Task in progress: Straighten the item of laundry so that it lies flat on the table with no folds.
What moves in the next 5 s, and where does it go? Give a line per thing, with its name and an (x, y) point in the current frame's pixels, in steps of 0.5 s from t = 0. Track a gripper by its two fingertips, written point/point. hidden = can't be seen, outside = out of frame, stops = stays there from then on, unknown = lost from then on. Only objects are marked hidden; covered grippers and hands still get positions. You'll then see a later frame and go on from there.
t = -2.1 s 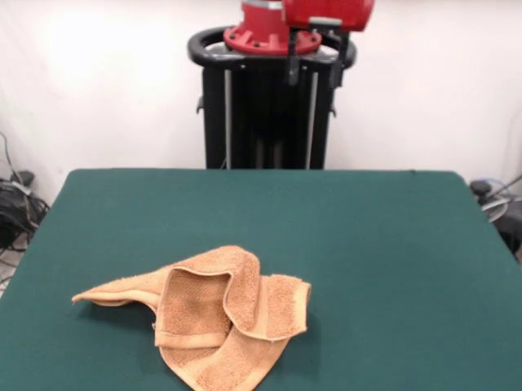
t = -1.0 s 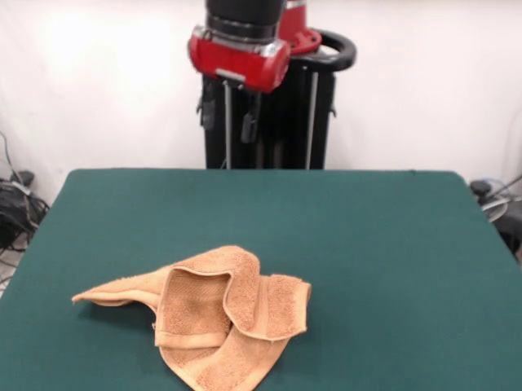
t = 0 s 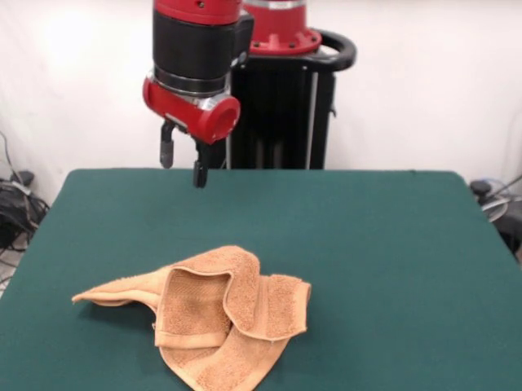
gripper: (196, 183)/(173, 170) (199, 197)/(182, 181) (199, 209)/(189, 191) (195, 223)/(188, 204) (194, 222)/(188, 203) (208, 223)/(200, 204) (245, 233)/(233, 214) (236, 249)/(225, 230) (242, 257)/(229, 238) (258, 262)/(242, 242) (214, 288)/(199, 266)

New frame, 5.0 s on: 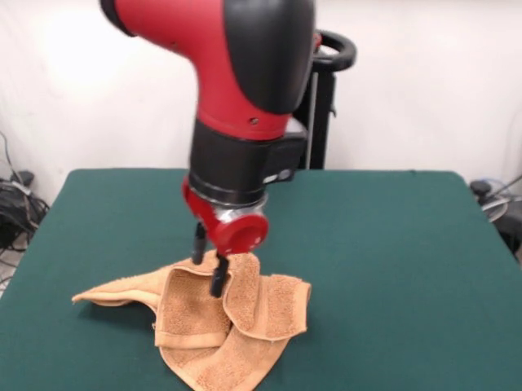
orange towel: (214, 310) (214, 310) (214, 310) (214, 310) (214, 310) (214, 311) (215, 312) (216, 312) (216, 311) (216, 311) (222, 302)
gripper: (214, 288)/(199, 266) (184, 287)/(172, 264) (176, 272)/(165, 249) (177, 270)/(166, 247) (171, 285)/(161, 263) (187, 293)/(178, 271) (210, 297)/(200, 276) (205, 284)/(205, 284) (201, 282)/(201, 282) (200, 282)/(200, 282) (230, 250)/(230, 250)

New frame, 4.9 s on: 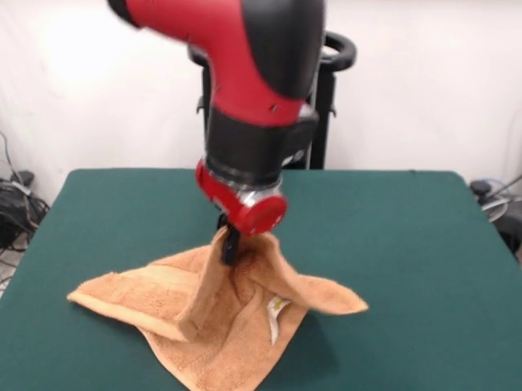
orange towel: (218, 306) (244, 275) (274, 194) (263, 107) (254, 86) (277, 86) (265, 81) (265, 74) (271, 58) (269, 36) (260, 22)
gripper: (221, 260)/(221, 260) (243, 192)/(243, 192) (254, 83)/(254, 83) outside outside outside outside outside outside outside outside

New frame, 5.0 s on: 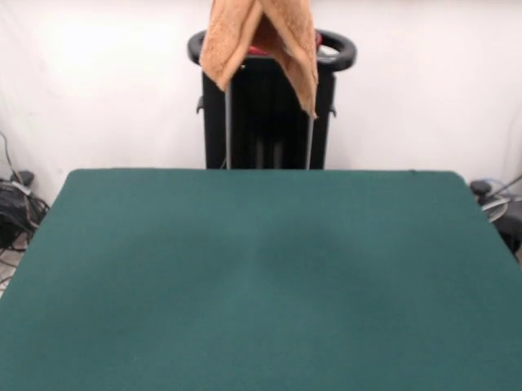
orange towel: (260, 22) (267, 15) (272, 13) (281, 11) (279, 11) (254, 9) (247, 9) (233, 196) (237, 218) stops

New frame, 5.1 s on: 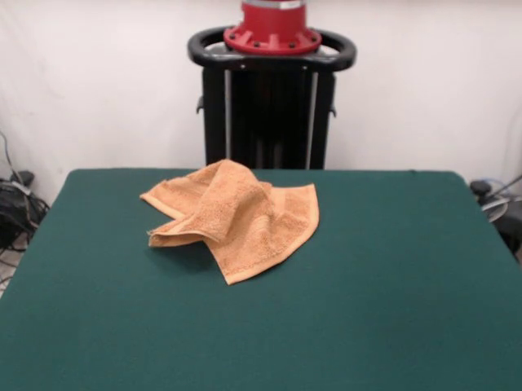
gripper: outside outside (217, 33)/(199, 24) (225, 65)/(206, 55) (226, 101)/(206, 92) (233, 140)/(214, 129) (282, 146)/(261, 136) (294, 154)/(273, 143) (255, 181)/(235, 169) (246, 159)/(226, 148) (304, 84)/(281, 78)

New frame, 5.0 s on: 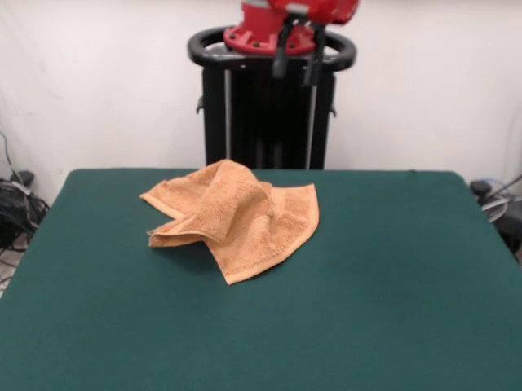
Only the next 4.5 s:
gripper: (305, 83)/(282, 76) (296, 104)/(273, 99) (275, 149)/(254, 142) (282, 167)/(262, 160) (286, 194)/(266, 189) (305, 204)/(286, 201) (324, 206)/(304, 204) (340, 203)/(317, 199) (337, 206)/(313, 200) (330, 220)/(305, 212)

